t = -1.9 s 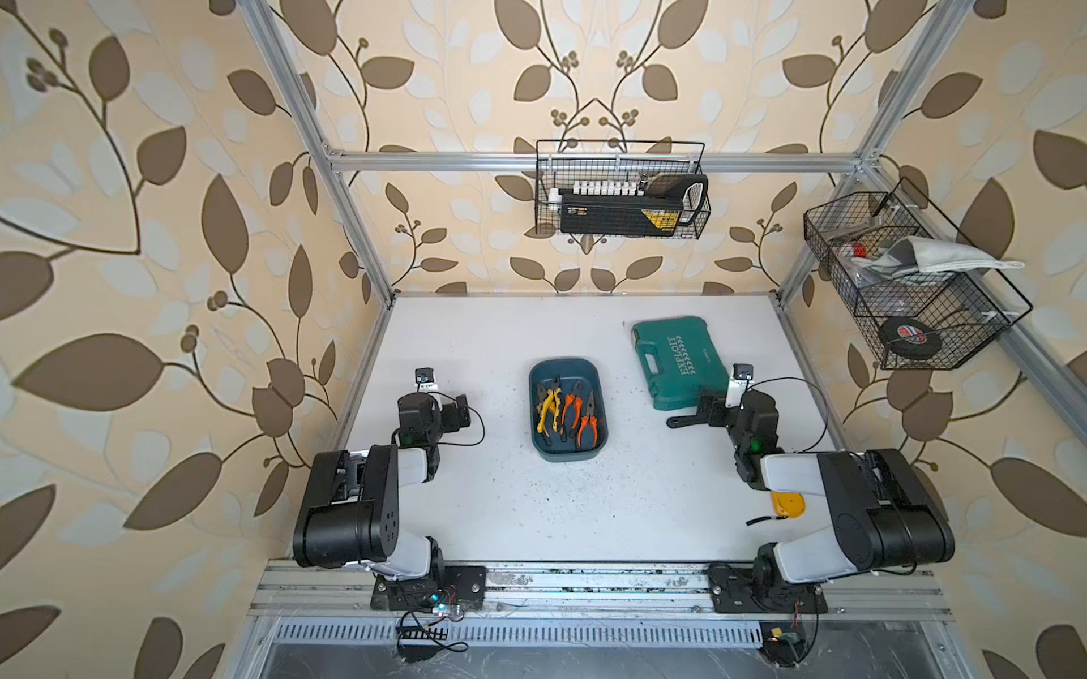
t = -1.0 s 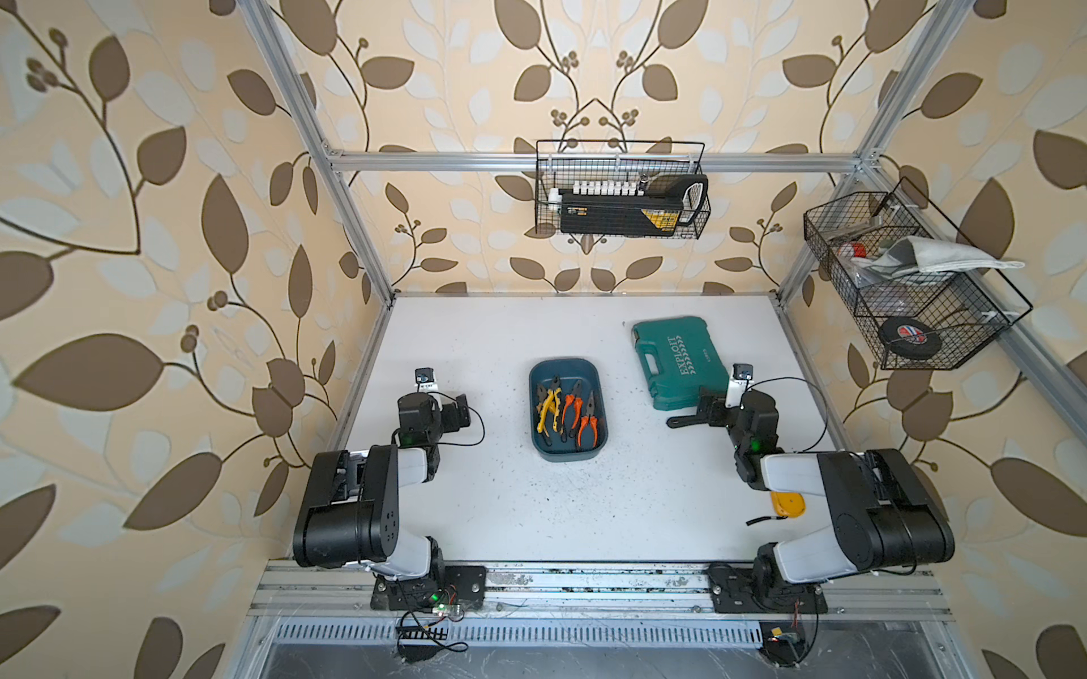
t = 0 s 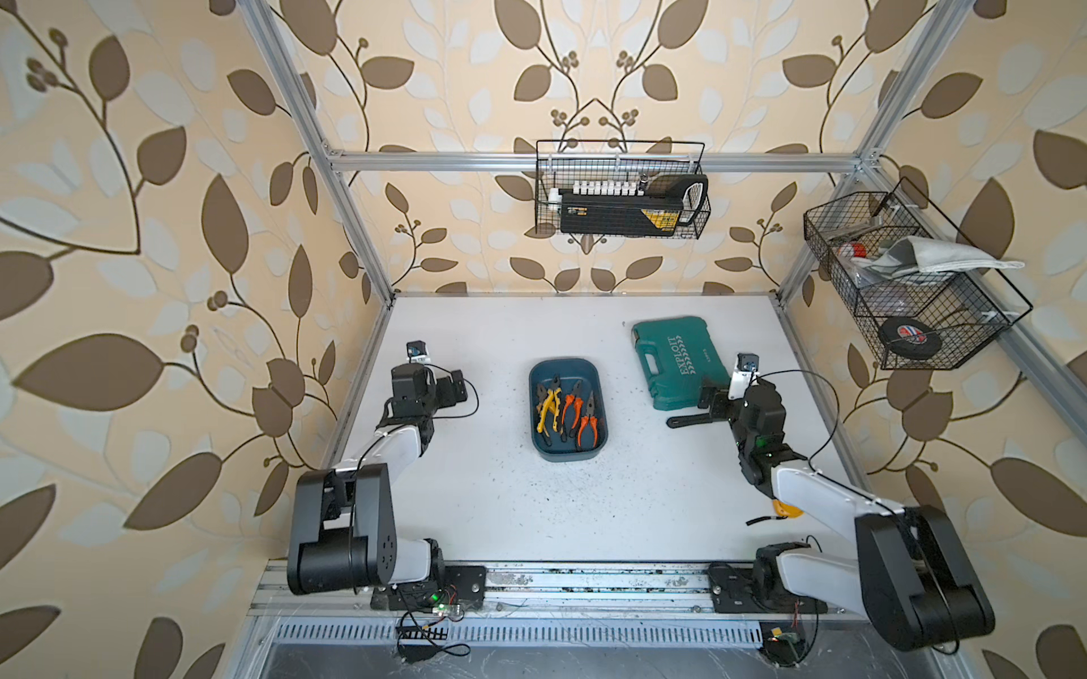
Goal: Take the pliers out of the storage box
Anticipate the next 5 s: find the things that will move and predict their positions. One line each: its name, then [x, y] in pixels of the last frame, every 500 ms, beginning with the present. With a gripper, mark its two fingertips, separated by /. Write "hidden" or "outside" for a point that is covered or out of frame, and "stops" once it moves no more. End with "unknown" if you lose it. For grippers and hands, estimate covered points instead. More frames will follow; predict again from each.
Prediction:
robot's left gripper: [422, 383]/[461, 375] [497, 417]/[534, 412] [447, 437]/[486, 417] [482, 431]/[516, 416] [536, 407]/[554, 402] [546, 415]/[563, 413] [559, 417]/[564, 416] [552, 418]/[558, 418] stops
robot's right gripper: [703, 376]/[749, 377] [690, 379]/[732, 389] [690, 396]/[730, 412] [702, 399]/[741, 418] [689, 403]/[728, 421] [682, 406]/[719, 421] [675, 404]/[710, 419] [668, 405]/[703, 419] stops

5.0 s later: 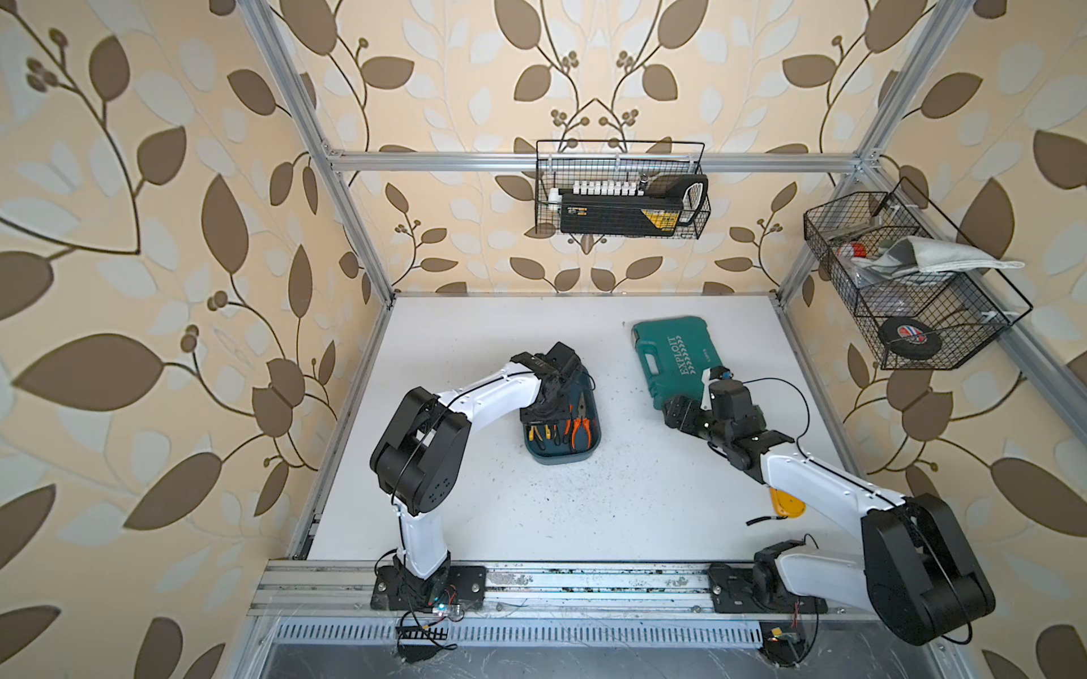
yellow and black pliers: [543, 416] [538, 410] [560, 412] [574, 418] [573, 423] [570, 429] [567, 433] [569, 430] [570, 423] stops
robot's left gripper: [546, 419]/[550, 419] [545, 413]/[549, 413] [569, 425]/[572, 425] [576, 425]/[579, 425] [575, 420]/[576, 420] [540, 415]/[569, 417] [546, 414]/[565, 421] [552, 420]/[566, 427] [560, 423]/[564, 426] stops
robot's right gripper: [663, 404]/[695, 416] [643, 396]/[667, 406] [613, 407]/[627, 422] [588, 412]/[602, 427] [579, 403]/[589, 417] [618, 391]/[631, 404] [623, 414]/[639, 426] [620, 417]/[635, 430] [626, 416]/[641, 430] [622, 416]/[638, 429] [591, 399]/[606, 413]

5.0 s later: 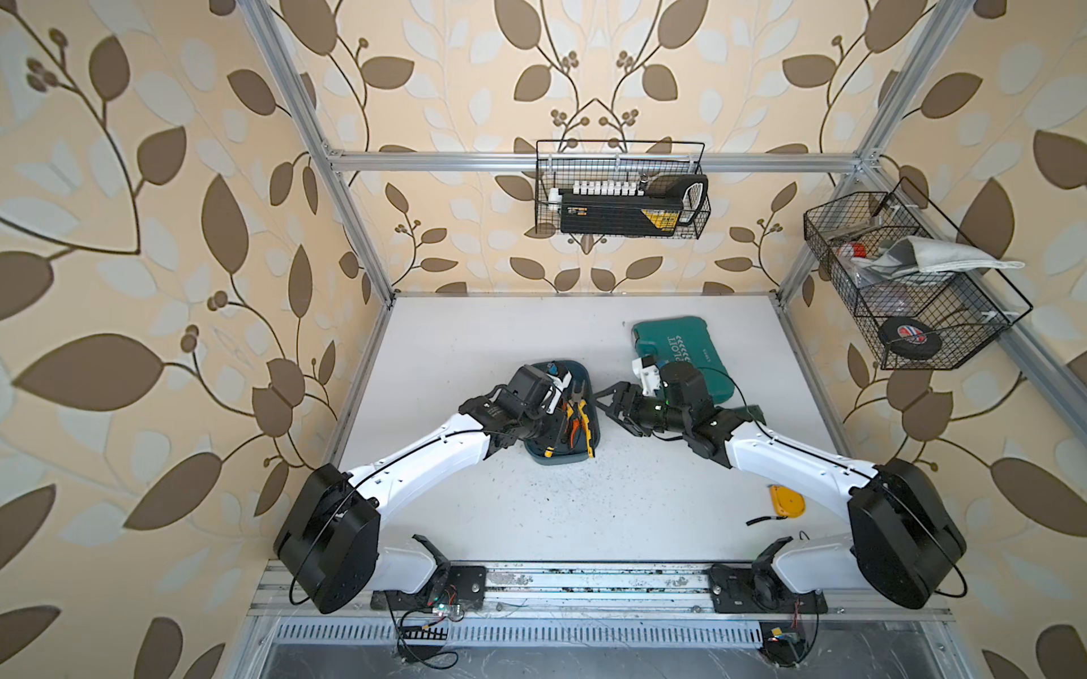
dark teal storage box: [560, 412] [560, 412] [560, 412] [560, 412] [560, 412] [558, 412] [557, 412] [555, 412] [529, 411] stops
yellow and black pliers: [574, 423] [576, 426] [578, 427] [600, 429] [650, 430] [635, 441] [620, 452] [608, 462] stops
red-orange and black combination pliers: [559, 411] [559, 411] [559, 411] [559, 411] [559, 411] [558, 411] [558, 411] [557, 411] [533, 409] stops
amber and grey pliers: hidden hidden hidden [540, 419] [540, 419] [539, 419] [539, 419] [538, 419] [514, 416] stops
orange long-nose pliers: [581, 424] [581, 424] [581, 424] [581, 424] [581, 424] [580, 425] [578, 426] [577, 426] [548, 429] stops
robot's left gripper: [560, 422]/[565, 424] [562, 423]/[567, 425] [560, 425]/[565, 427] [523, 405]/[556, 409] [473, 431]/[508, 419] [480, 430]/[511, 418] [482, 431]/[513, 420] [481, 431]/[512, 420] [479, 424]/[510, 413] [515, 412]/[531, 411] [520, 408]/[532, 410]
robot's right gripper: [591, 399]/[606, 413] [574, 405]/[588, 418] [573, 411]/[577, 416] [607, 407]/[612, 411] [646, 422]/[652, 425] [606, 438]/[612, 440] [597, 439]/[616, 442] [584, 412]/[604, 418] [544, 416]/[563, 420] [567, 400]/[585, 402] [584, 419]/[602, 420]

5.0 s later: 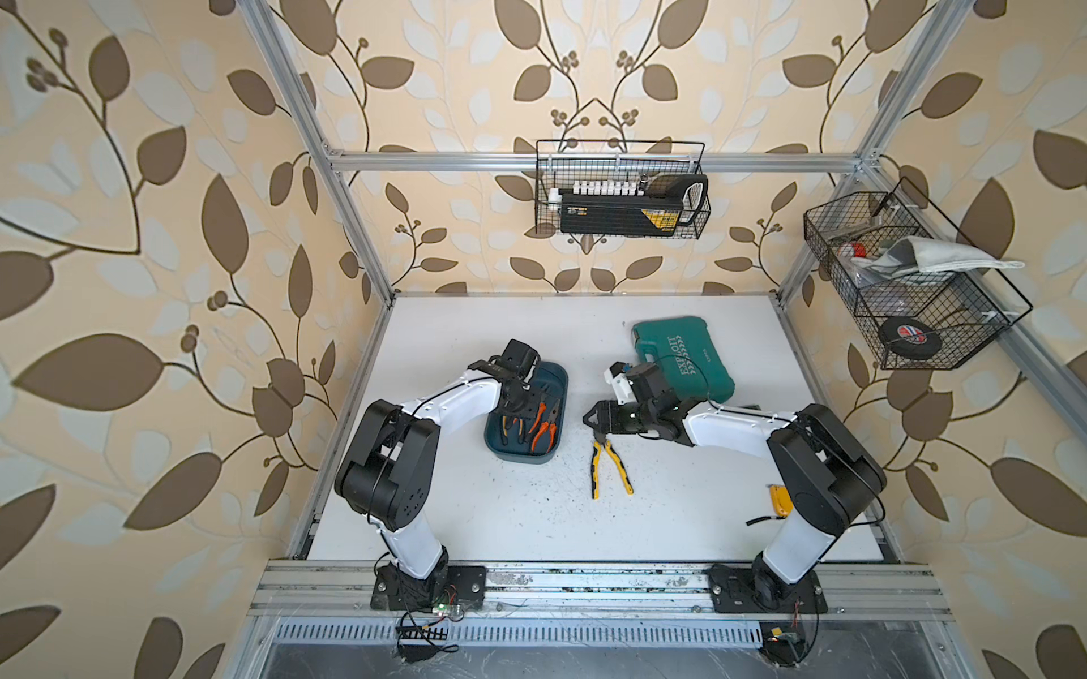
red-orange and black combination pliers: [532, 411] [532, 411] [532, 411] [532, 404] [558, 411] [573, 418] [578, 414] [587, 412] [608, 400] [589, 389] [587, 388]
robot's left gripper: [520, 408]/[532, 410] [519, 412]/[529, 415] [522, 412]/[527, 413] [522, 406]/[528, 407] [551, 418]/[557, 418] [563, 425]/[569, 426] [568, 421]/[574, 421] [553, 410]/[587, 410] [521, 413]/[556, 408] [513, 423]/[548, 418] [513, 425]/[543, 420]
robot's right gripper: [584, 419]/[602, 420] [583, 412]/[600, 414] [582, 411]/[598, 413] [577, 411]/[591, 413] [575, 406]/[585, 412] [576, 408]/[584, 413] [579, 410]/[582, 413] [590, 411]/[593, 414] [611, 397]/[615, 400] [591, 384]/[595, 387] [588, 383]/[603, 392]

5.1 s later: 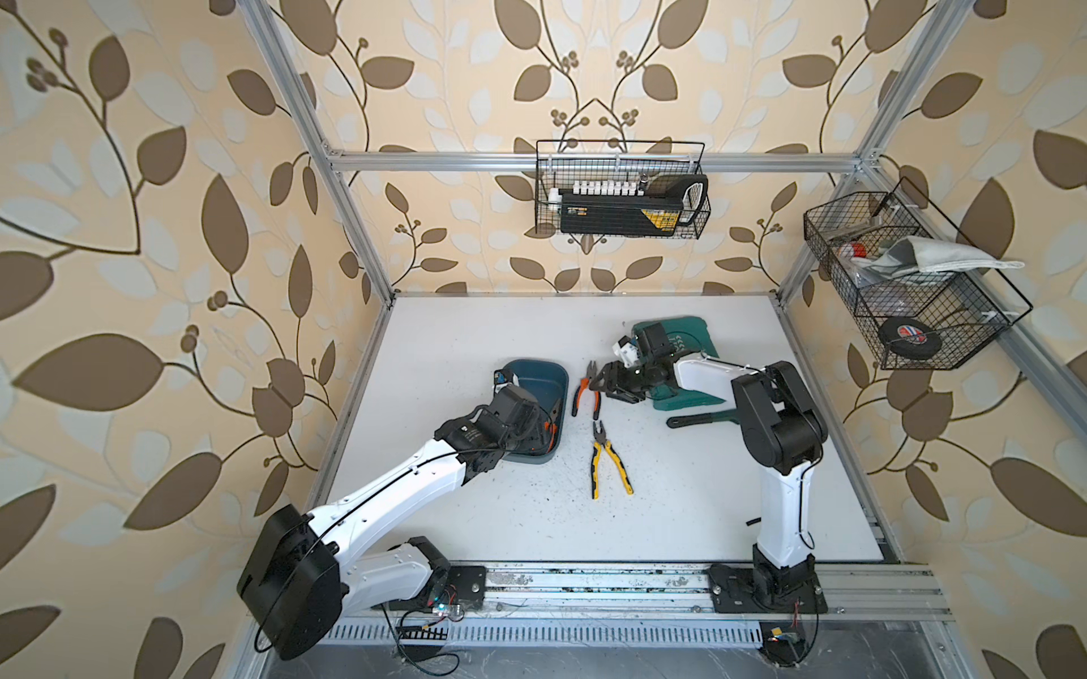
amber and grey pliers: hidden [516, 418] [515, 418] [515, 418] [515, 418] [515, 418] [515, 417] [518, 413] [536, 406] [550, 412] [555, 416]
robot's left gripper: [512, 427]/[541, 422] [515, 425]/[542, 420] [518, 423]/[539, 420] [515, 420]/[535, 416] [518, 418]/[536, 415] [519, 419]/[534, 417] [524, 415]/[529, 414] [528, 413]/[533, 412] [548, 420]/[553, 420] [556, 426]/[560, 426] [559, 430]/[564, 430]
robot's right gripper: [591, 386]/[607, 394] [603, 410]/[621, 412] [597, 404]/[614, 407] [597, 404]/[613, 407] [596, 404]/[613, 407] [595, 403]/[612, 406] [596, 403]/[613, 406] [588, 397]/[602, 402] [565, 403]/[580, 409] [558, 402]/[573, 409] [548, 401]/[557, 406]

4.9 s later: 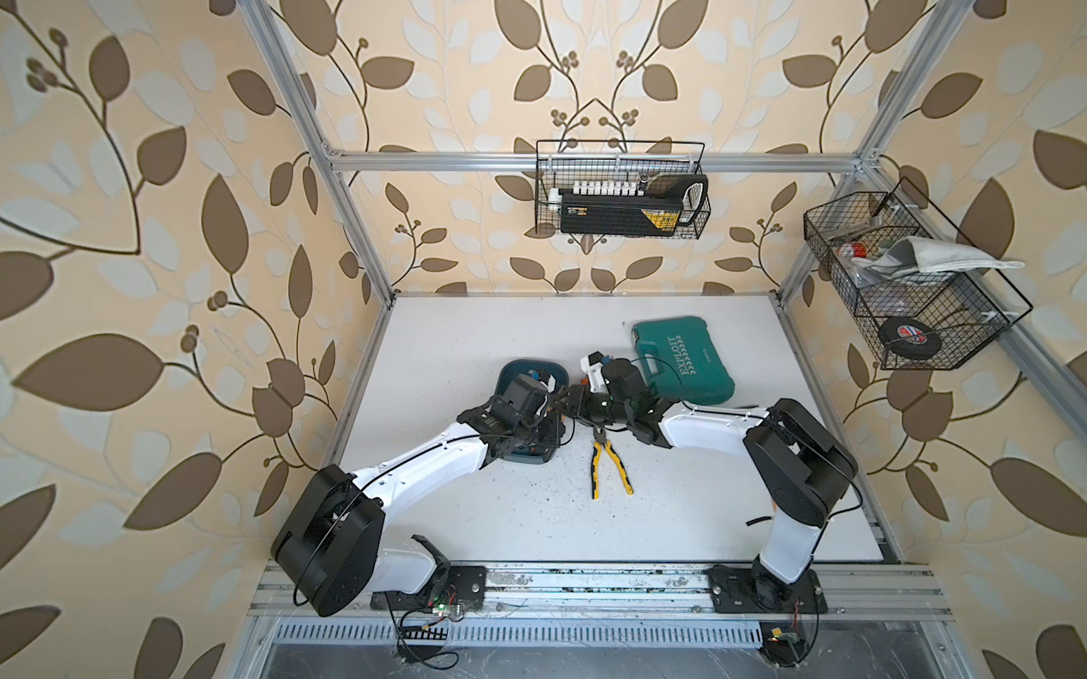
amber and grey pliers: [555, 416] [556, 416] [567, 412] [610, 392] [632, 407] [624, 406] stops
robot's left gripper: [558, 429]/[563, 430] [559, 430]/[563, 430] [541, 424]/[575, 424] [518, 411]/[557, 404] [516, 422]/[554, 415] [514, 432]/[550, 424] [514, 432]/[550, 424] [514, 433]/[550, 425] [513, 435]/[549, 427] stops
robot's right gripper: [550, 402]/[560, 407] [549, 402]/[553, 404] [551, 403]/[554, 405] [610, 368]/[613, 371] [629, 386]/[633, 388] [617, 384]/[621, 385] [611, 390]/[615, 390] [609, 394]/[613, 394] [609, 394]/[613, 395] [608, 395]/[619, 396] [606, 374]/[633, 377]

